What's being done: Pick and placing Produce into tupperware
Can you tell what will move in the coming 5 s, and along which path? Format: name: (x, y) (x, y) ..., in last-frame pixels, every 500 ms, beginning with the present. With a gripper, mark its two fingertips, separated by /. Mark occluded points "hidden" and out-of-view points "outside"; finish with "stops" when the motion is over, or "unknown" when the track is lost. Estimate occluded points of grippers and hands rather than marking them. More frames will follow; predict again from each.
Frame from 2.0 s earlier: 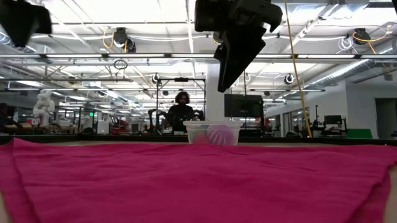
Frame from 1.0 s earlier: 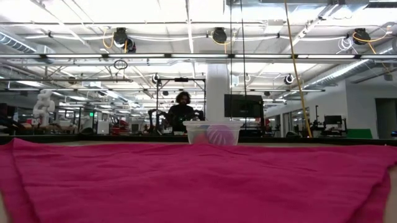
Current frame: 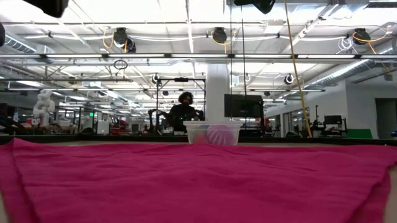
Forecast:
robot's right gripper: outside/(236, 3) outside/(236, 3) outside outside outside outside outside outside outside stops

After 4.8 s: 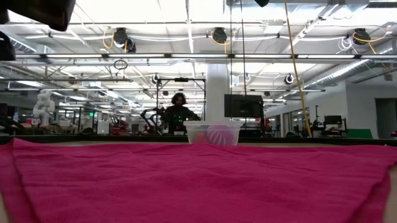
robot's right gripper: outside outside outside outside outside outside outside outside outside/(230, 12) outside/(227, 6) outside/(227, 6)

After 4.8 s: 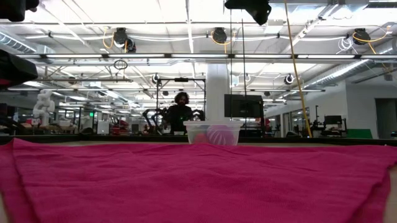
small dark toy produce: hidden hidden hidden hidden (202, 69) (206, 86) (211, 108) (215, 125) hidden hidden hidden
robot's left gripper: outside outside outside (122, 74)/(115, 71) (194, 71)/(195, 70) (217, 106)/(218, 107) (215, 118)/(217, 119) (213, 118)/(215, 120) (213, 115)/(217, 117) (168, 56)/(173, 55) (131, 51)/(136, 48)
robot's right gripper: outside/(227, 6) outside outside outside outside outside outside outside outside outside outside

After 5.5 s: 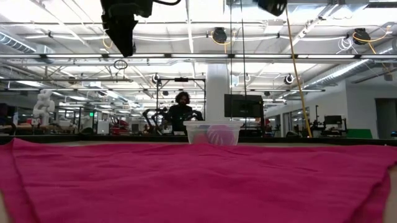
robot's left gripper: (127, 57)/(130, 57) (128, 59)/(132, 59) (128, 59)/(132, 59) (128, 59)/(133, 59) (129, 59)/(133, 59) (134, 58)/(139, 58) stops
robot's right gripper: outside (283, 39)/(275, 54) (316, 26)/(301, 45) (302, 33)/(286, 48) (333, 74)/(307, 80) (369, 85)/(334, 90) (396, 108)/(352, 112) outside/(370, 112) outside/(357, 108) outside/(387, 93) outside

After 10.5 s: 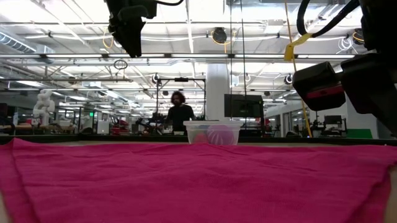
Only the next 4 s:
toy fruit with green leaves: hidden hidden hidden (230, 61) (218, 62) (219, 63) (218, 62) (218, 68) (224, 75)
robot's right gripper: outside outside (318, 91)/(298, 91) (234, 65)/(230, 60) (220, 65)/(219, 61) (220, 66)/(220, 61) (220, 65)/(219, 61) (216, 66)/(217, 67) (224, 76)/(225, 78)

